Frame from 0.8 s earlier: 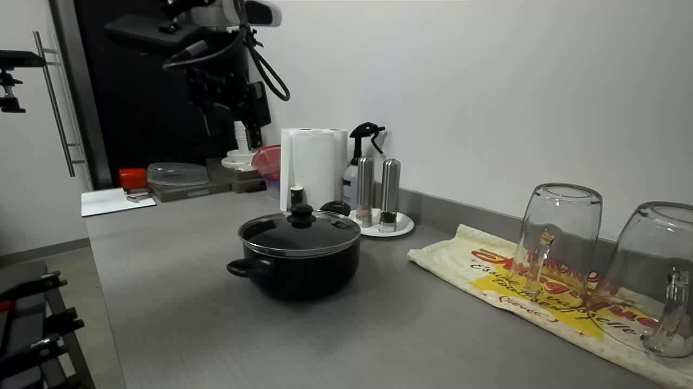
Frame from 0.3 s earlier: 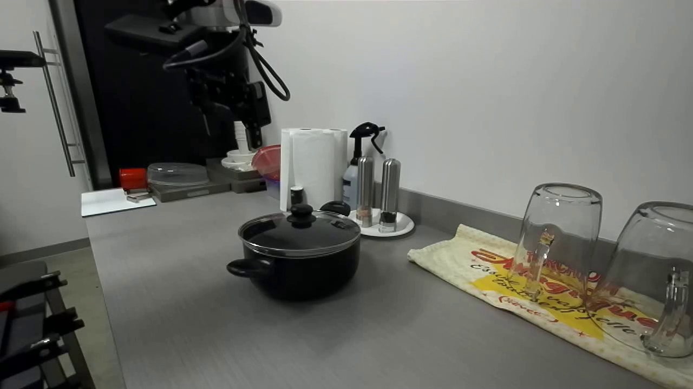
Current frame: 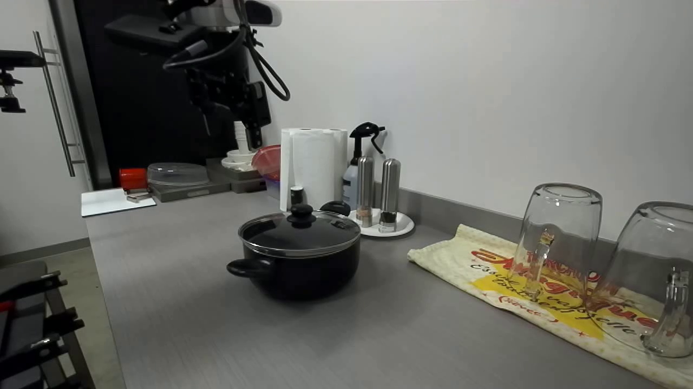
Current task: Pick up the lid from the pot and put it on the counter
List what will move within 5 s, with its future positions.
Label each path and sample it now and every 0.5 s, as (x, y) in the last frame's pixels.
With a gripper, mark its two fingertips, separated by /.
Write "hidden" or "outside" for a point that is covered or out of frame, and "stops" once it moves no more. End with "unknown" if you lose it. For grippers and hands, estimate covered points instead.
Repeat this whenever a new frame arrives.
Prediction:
glass lid with black knob: (300, 231) (300, 231) (300, 231) (300, 231) (300, 231) (300, 231) (300, 231) (298, 231) (297, 231) (298, 214) (277, 165)
gripper: (254, 150)/(217, 136) (257, 148)/(219, 135) (292, 144)/(254, 141) (315, 178)/(277, 178) (315, 181)/(277, 181) (319, 198)/(279, 198) (315, 209)/(276, 207) (311, 215)/(280, 214) (309, 217)/(289, 216) (309, 203)/(290, 203) (293, 149)/(275, 150)

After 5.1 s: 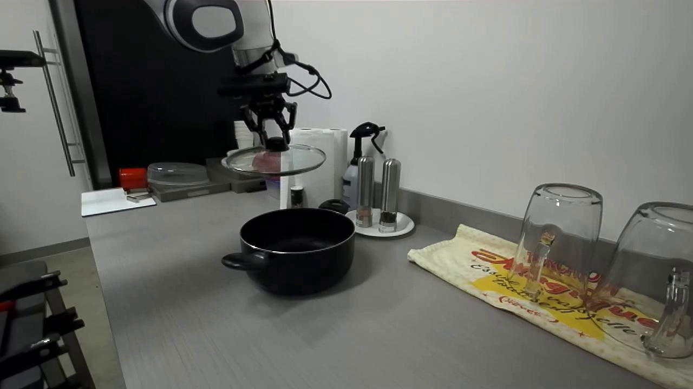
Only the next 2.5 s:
glass lid with black knob: (274, 158) (241, 174) (208, 189) (179, 205) (197, 221) (203, 224)
gripper: (287, 147)/(269, 148) (228, 157)/(211, 155) (184, 171)/(166, 172) (189, 194)/(172, 197) (207, 208)/(190, 213) (213, 207)/(197, 213)

